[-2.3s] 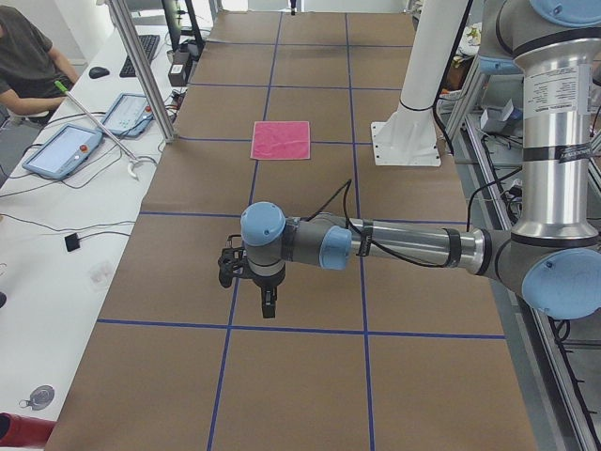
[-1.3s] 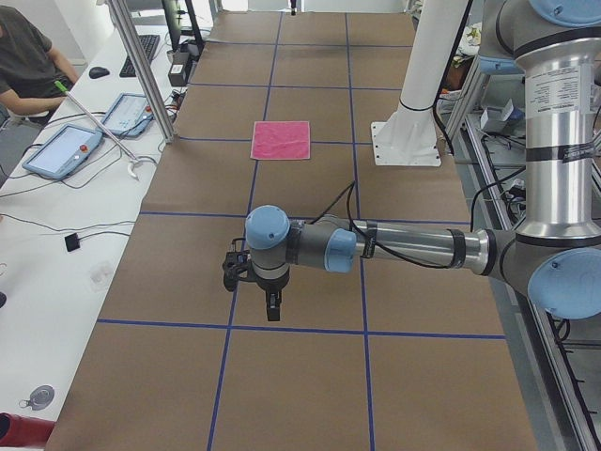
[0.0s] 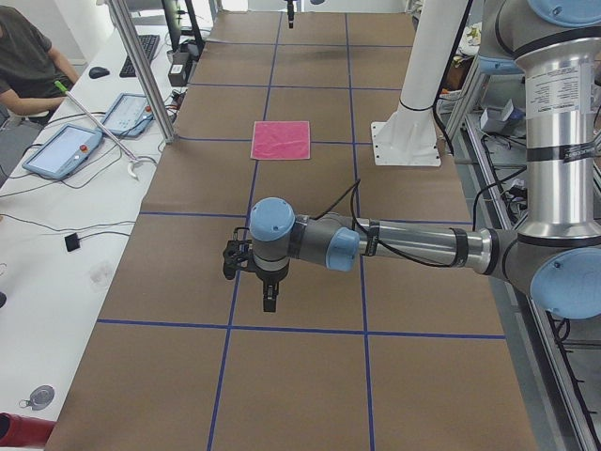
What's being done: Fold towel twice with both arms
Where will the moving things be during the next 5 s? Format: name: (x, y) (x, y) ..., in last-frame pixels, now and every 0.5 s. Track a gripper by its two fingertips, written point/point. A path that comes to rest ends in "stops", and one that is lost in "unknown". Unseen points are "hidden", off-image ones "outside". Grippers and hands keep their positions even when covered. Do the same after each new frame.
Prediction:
robot's left gripper: (270, 306)/(273, 274) (268, 304)/(271, 272) (260, 292)/(264, 261) (249, 259)/(253, 230) (251, 248)/(254, 220) (257, 246)/(259, 218) stops
robot's right gripper: (293, 32)/(292, 27) (287, 53)/(289, 49) (285, 77)/(291, 74) (294, 101)/(302, 97) (298, 116)/(307, 111) (301, 122)/(308, 119) stops

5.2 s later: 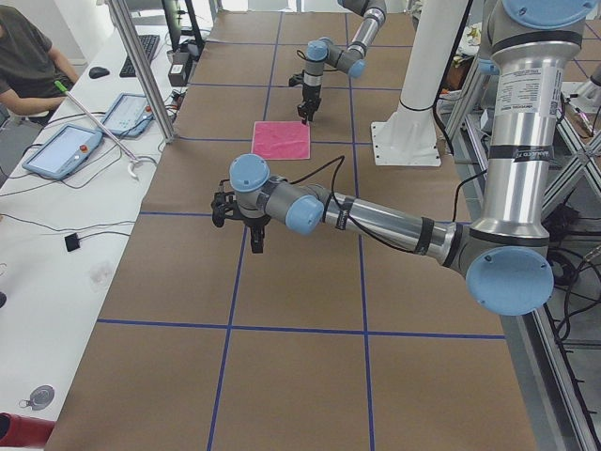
robot's left gripper: (259, 248)/(260, 220) (259, 248)/(260, 220) (259, 248)/(260, 219) (258, 237)/(257, 209) (262, 204)/(257, 180) (285, 170)/(277, 149) (302, 160)/(295, 143) (305, 157)/(300, 144) (307, 158)/(303, 149) (309, 159)/(306, 152) (310, 160)/(307, 152)

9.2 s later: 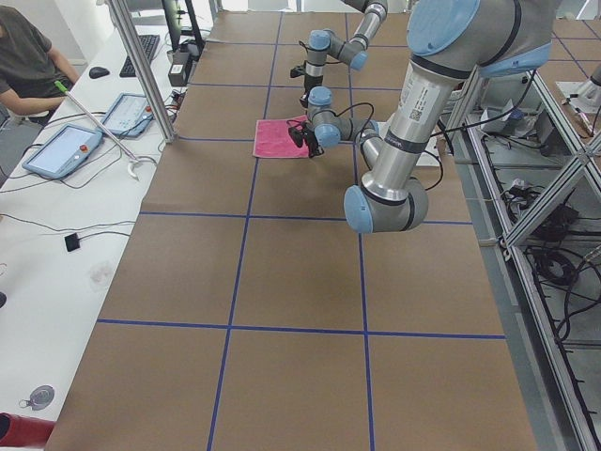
robot's left gripper: (311, 157)/(310, 156) (311, 153)/(310, 152) (311, 149)/(311, 149) (312, 146)/(312, 146) (317, 145)/(316, 145) (318, 143)/(318, 143) (303, 140)/(303, 140) (288, 141)/(288, 141) (278, 143)/(278, 143) (271, 146)/(271, 146) (269, 148)/(269, 148)
robot's right gripper: (308, 117)/(308, 117) (308, 117)/(308, 117) (307, 116)/(307, 116) (309, 112)/(309, 112) (313, 109)/(313, 109) (315, 109)/(315, 109) (304, 110)/(304, 110) (293, 110)/(293, 110) (283, 111)/(283, 111) (278, 113)/(279, 113) (277, 114)/(277, 114)

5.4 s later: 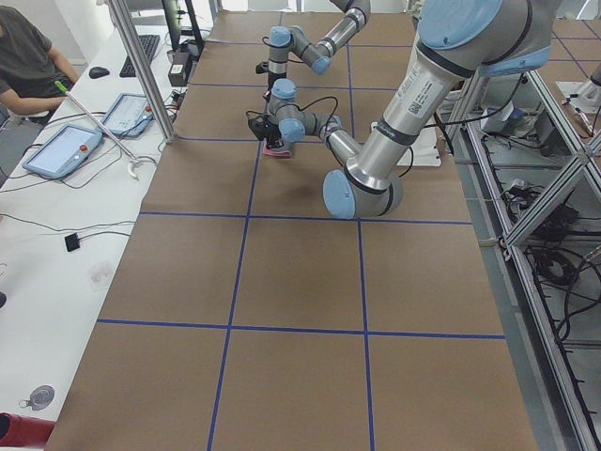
robot's left gripper: (268, 148)/(268, 148) (267, 148)/(267, 148) (268, 152)/(265, 147) (266, 153)/(254, 136) (262, 148)/(250, 131) stops
robot's right gripper: (275, 114)/(275, 114) (275, 114)/(275, 114) (273, 114)/(274, 114) (267, 113)/(278, 110) (270, 111)/(285, 109) (280, 119)/(294, 119) (286, 122)/(297, 122) (288, 123)/(297, 122) (292, 124)/(296, 124) (295, 124)/(295, 124) (304, 121)/(304, 121)

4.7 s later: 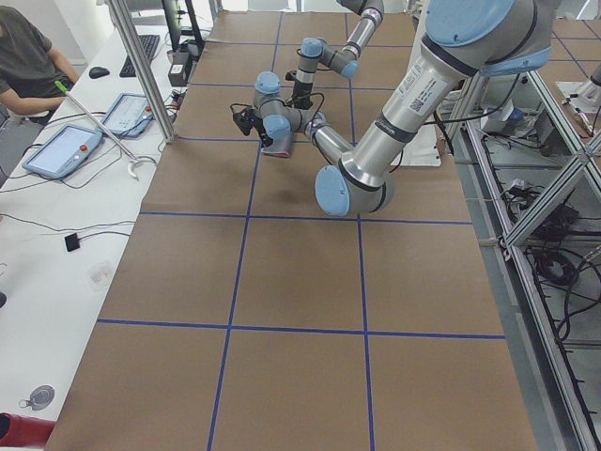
pink and gray towel: (279, 137) (291, 138) (302, 139) (312, 140) (312, 140) (312, 141) (313, 141) (313, 141) (313, 141) (310, 138) (306, 135)
robot's left gripper: (262, 147)/(250, 130) (263, 145)/(250, 129) (263, 142)/(251, 125) (264, 139)/(253, 122) (269, 141)/(257, 123) (295, 141)/(285, 123) (313, 153)/(303, 136) (314, 157)/(307, 145) (310, 152)/(308, 150) (302, 146)/(302, 145) (285, 137)/(285, 137)
robot's right gripper: (296, 123)/(296, 123) (310, 121)/(310, 121) (328, 127)/(328, 127) (337, 131)/(337, 131) (334, 128)/(342, 127) (300, 102)/(318, 100) (286, 93)/(303, 92) stops

